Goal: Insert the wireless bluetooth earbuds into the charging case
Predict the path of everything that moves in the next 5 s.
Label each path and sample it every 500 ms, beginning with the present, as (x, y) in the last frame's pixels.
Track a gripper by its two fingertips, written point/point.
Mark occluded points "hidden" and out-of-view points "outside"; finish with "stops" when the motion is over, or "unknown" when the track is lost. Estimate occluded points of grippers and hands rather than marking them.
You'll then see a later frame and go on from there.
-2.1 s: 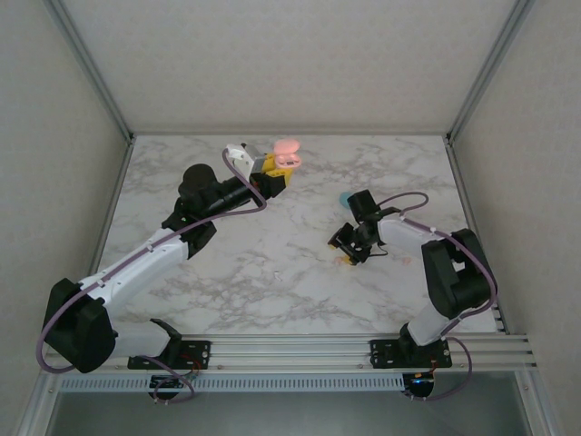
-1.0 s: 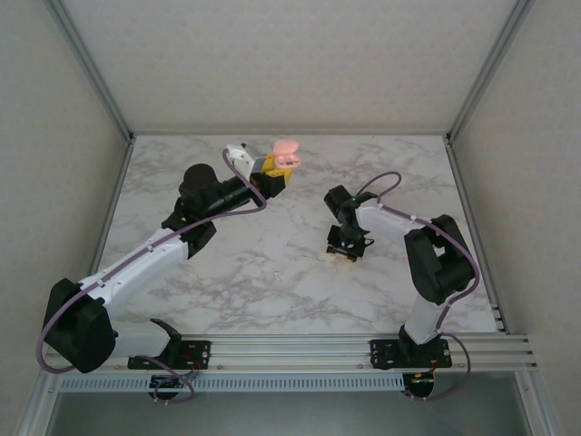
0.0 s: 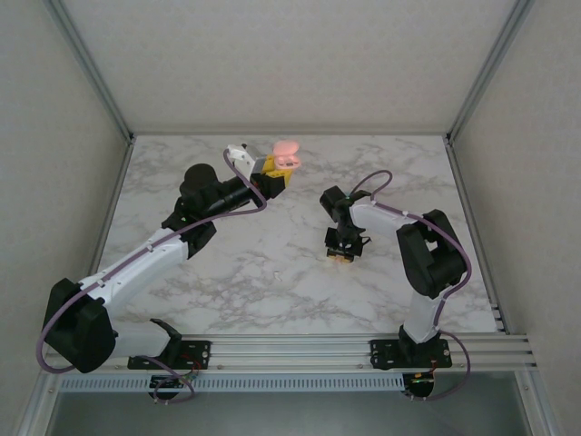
pink charging case: (287, 155) (287, 155) (287, 155) (287, 155) (287, 155) (286, 155) (279, 151) (275, 150) (279, 153) (285, 157) (290, 160)
pink earbud: (338, 261) (338, 261) (338, 261) (338, 261) (338, 261) (336, 256) (321, 214) (310, 180) (306, 172) (304, 169) (301, 166)
robot's left gripper: (280, 160)/(287, 168) (280, 160)/(288, 168) (280, 160)/(288, 168) (280, 160)/(288, 167) (280, 161)/(288, 168) (280, 161)/(288, 168) (270, 154)/(277, 160) (268, 152)/(276, 159) (274, 158)/(282, 165) (279, 162)/(286, 169) (286, 165)/(292, 174)
robot's right gripper: (334, 258)/(341, 260) (335, 260)/(342, 261) (334, 259)/(342, 261) (334, 259)/(341, 260) (334, 259)/(341, 260) (335, 260)/(340, 261) (315, 202)/(318, 204) (306, 172)/(307, 175) (303, 161)/(304, 165) (303, 159)/(304, 162) (301, 158)/(302, 161)

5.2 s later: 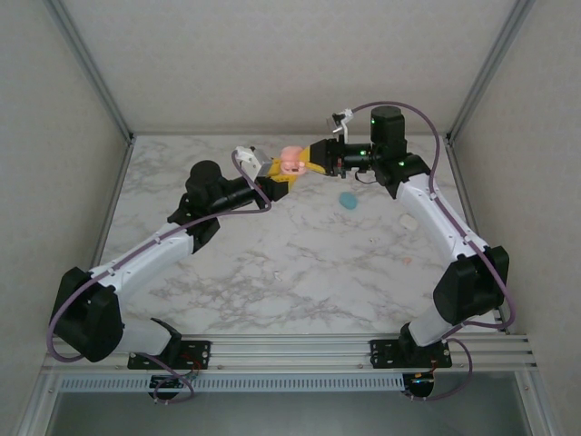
robot's right gripper: (299, 159)/(300, 161) (300, 159)/(302, 161) (299, 159)/(302, 161) (300, 158)/(306, 162) (301, 158)/(308, 163) (303, 158)/(307, 161) (301, 159)/(304, 161) (304, 160)/(309, 162) (367, 172)/(375, 177) (404, 250)/(411, 260) (405, 255)/(413, 263)

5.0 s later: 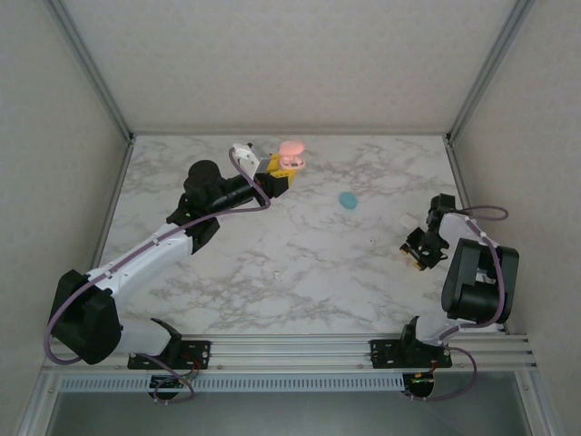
pink earbud: (407, 261) (407, 261) (407, 261) (407, 261) (385, 218) (342, 175) (310, 162) (299, 159) stops
robot's right gripper: (405, 255)/(413, 263) (404, 255)/(410, 262) (404, 256)/(409, 261) (404, 257)/(408, 260) (387, 219)/(391, 222) (337, 162)/(340, 164) (304, 158)/(307, 160) (295, 158)/(298, 160) stops

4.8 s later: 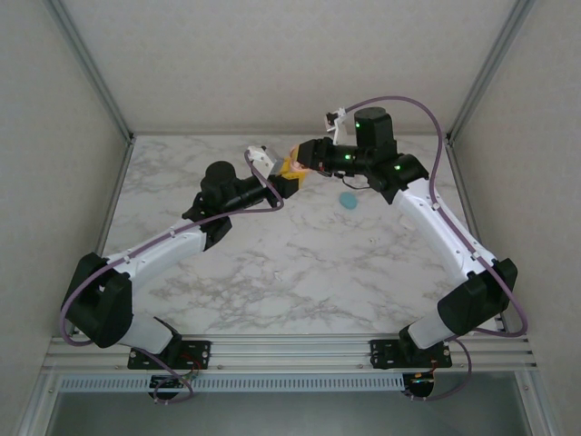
pink charging case: (300, 160) (301, 161) (302, 161) (302, 161) (302, 160) (302, 161) (302, 160) (303, 157) (304, 155) (308, 155) (317, 173)
robot's left gripper: (296, 163)/(302, 170) (296, 163)/(303, 171) (297, 164)/(304, 172) (297, 164)/(304, 172) (296, 162)/(303, 170) (296, 164)/(303, 172) (296, 157)/(303, 166) (299, 153)/(306, 161) (300, 152)/(307, 160) (296, 151)/(309, 167) (272, 156)/(293, 173)
robot's right gripper: (293, 156)/(297, 158) (295, 156)/(299, 159) (296, 157)/(301, 160) (297, 156)/(304, 161) (313, 145)/(323, 150) (309, 134)/(320, 144) (305, 151)/(314, 160) (308, 149)/(311, 161) (307, 150)/(308, 159) (307, 154)/(309, 159) (325, 165)/(328, 170)

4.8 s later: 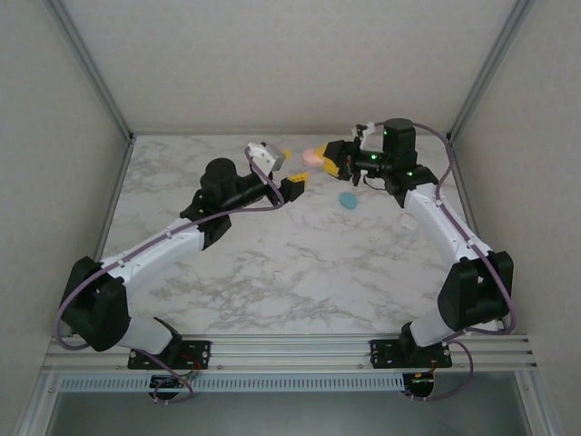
pink charging case: (315, 157) (320, 196) (310, 204) stops
white charging case: (409, 222) (409, 222) hidden hidden (409, 222) (409, 222) (408, 223) (398, 227) (397, 228) (397, 229) hidden
robot's left gripper: (289, 153)/(307, 172) (244, 147)/(276, 161) (219, 149)/(253, 149) (211, 152)/(245, 147) (224, 152)/(256, 149) (227, 151)/(259, 149) (231, 151)/(262, 150) (231, 151)/(263, 149) (231, 151)/(263, 149) (231, 150)/(263, 149) (238, 148)/(269, 145)
robot's right gripper: (317, 155)/(319, 161) (319, 194)/(323, 199) (308, 200)/(313, 204) (316, 203)/(329, 211) (411, 194)/(422, 205) (407, 212)/(420, 223) (400, 208)/(412, 217) (386, 220)/(403, 228) (385, 229)/(404, 236) (387, 228)/(402, 234) (383, 217)/(396, 221)

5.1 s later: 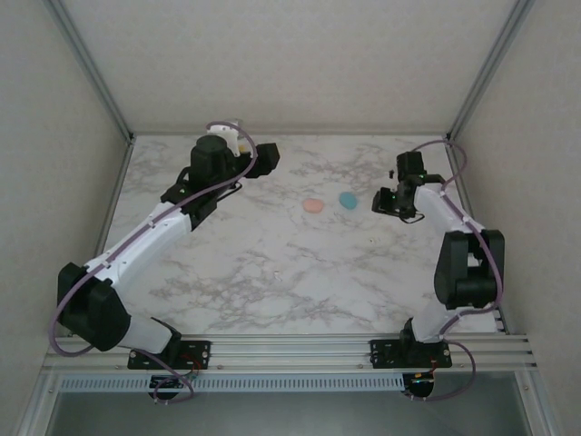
white charging case: hidden hidden (316, 180) (315, 179) (313, 179) (313, 179) (306, 173) (297, 165) (294, 158) stops
robot's left gripper: (242, 148)/(271, 145) (275, 151)/(294, 151) (296, 163)/(308, 165) (307, 175)/(317, 178) (315, 180)/(319, 181) (314, 181)/(318, 182) (308, 177)/(312, 179) (293, 163)/(296, 168) (293, 156)/(296, 161) stops
robot's right gripper: (377, 208)/(390, 211) (321, 190)/(332, 181) (313, 188)/(322, 176) (311, 186)/(320, 174) (309, 188)/(318, 175) (311, 187)/(319, 175) (313, 186)/(329, 168) (319, 164)/(330, 157) (305, 161)/(312, 157) (303, 153)/(310, 150) (304, 141)/(315, 139)

